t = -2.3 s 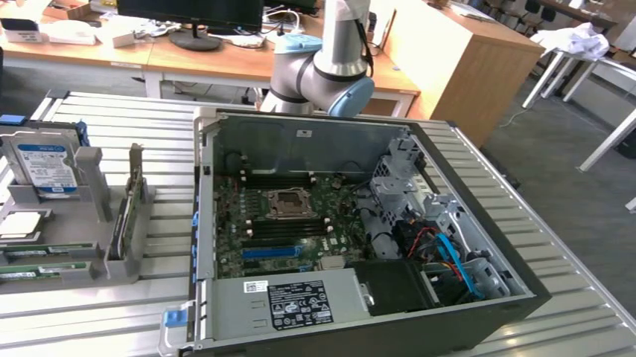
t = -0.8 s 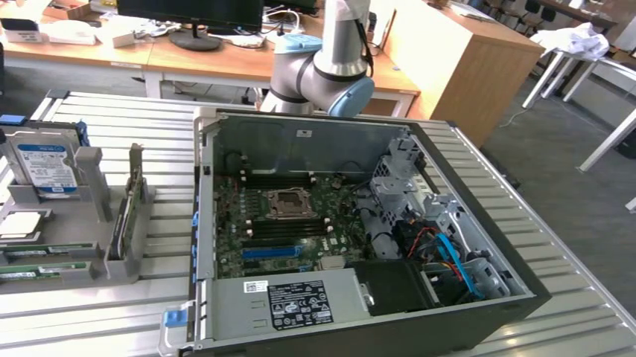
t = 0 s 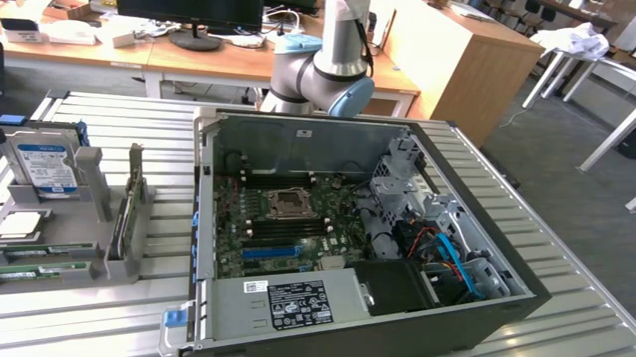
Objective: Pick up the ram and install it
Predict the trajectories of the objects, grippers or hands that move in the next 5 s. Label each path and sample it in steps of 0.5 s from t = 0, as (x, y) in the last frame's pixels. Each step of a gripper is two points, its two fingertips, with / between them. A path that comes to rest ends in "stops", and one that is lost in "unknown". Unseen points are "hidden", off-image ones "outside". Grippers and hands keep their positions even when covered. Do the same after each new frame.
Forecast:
gripper: outside outside outside (2, 150)/outside (5, 157)/outside (7, 162)/outside (10, 167)/outside (10, 168)/outside (7, 169)/outside (2, 171)/outside (2, 171)/outside

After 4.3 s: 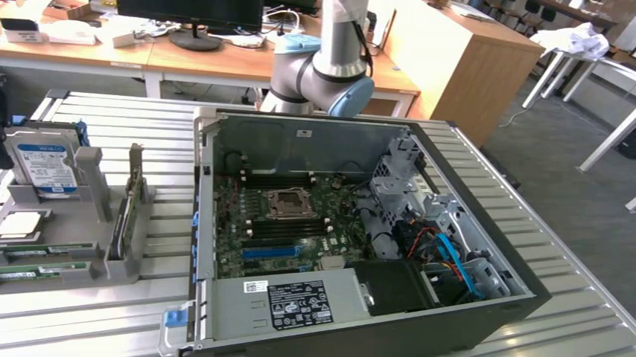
gripper: (3, 170)/outside (2, 171)/outside (0, 173)/outside outside outside outside (0, 186)/outside (3, 191)/outside (5, 196)/outside (8, 200)/outside (9, 204)/outside

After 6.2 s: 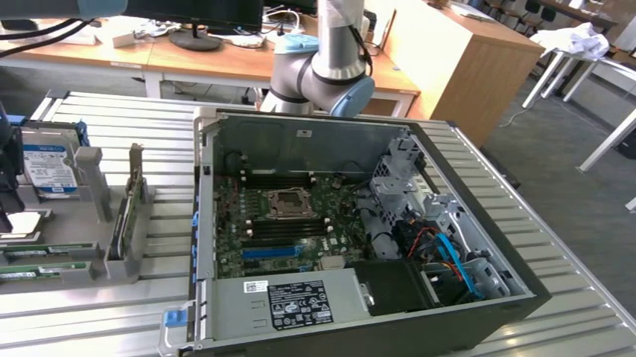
gripper: (15, 214)/(5, 232) (17, 219)/(7, 236) (19, 222)/(9, 240) (18, 224)/(8, 241) (15, 227)/(5, 246) (15, 228)/(4, 247) (16, 230)/(5, 248) (18, 234)/(8, 252) (20, 238)/(10, 256) (22, 241)/(12, 259) (24, 245)/(14, 263)

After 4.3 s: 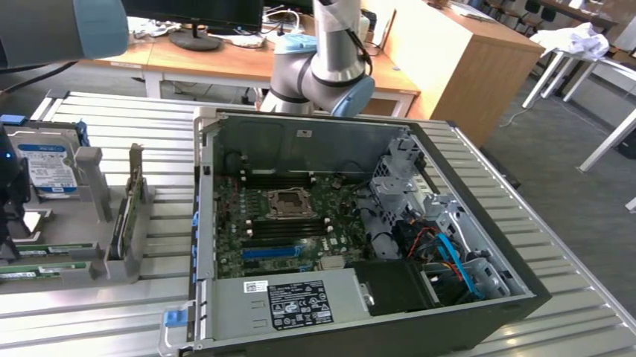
gripper: (21, 240)/(11, 258) (23, 243)/(13, 262) (25, 247)/(15, 265) (27, 250)/(17, 268) (28, 254)/(19, 272) (30, 257)/(21, 275) (31, 259)/(22, 277) (31, 259)/(23, 277) (34, 260)/(25, 278) (38, 260)/(30, 278) (43, 261)/(35, 279)

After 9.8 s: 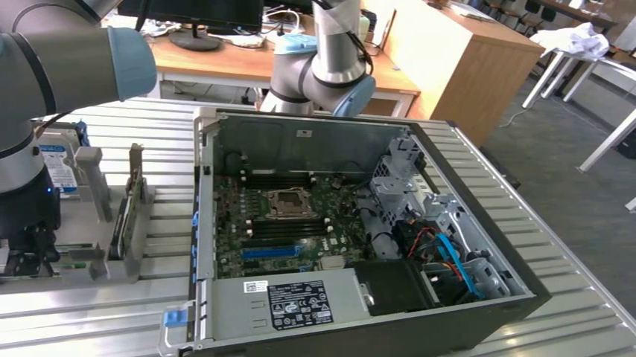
green RAM stick: (42, 271) (42, 271) (42, 271) (42, 271) (41, 270) (39, 268) (38, 266) (36, 263) (34, 259) (31, 254) (30, 252)
gripper: (50, 264)/(44, 276) (48, 268)/(46, 271) (47, 269)/(47, 270) (47, 269)/(47, 270) (46, 267)/(46, 269) (45, 265)/(45, 266) (44, 263)/(43, 264) (42, 260)/(42, 261) (40, 256)/(40, 257) (38, 251)/(37, 252) (35, 246)/(35, 247)

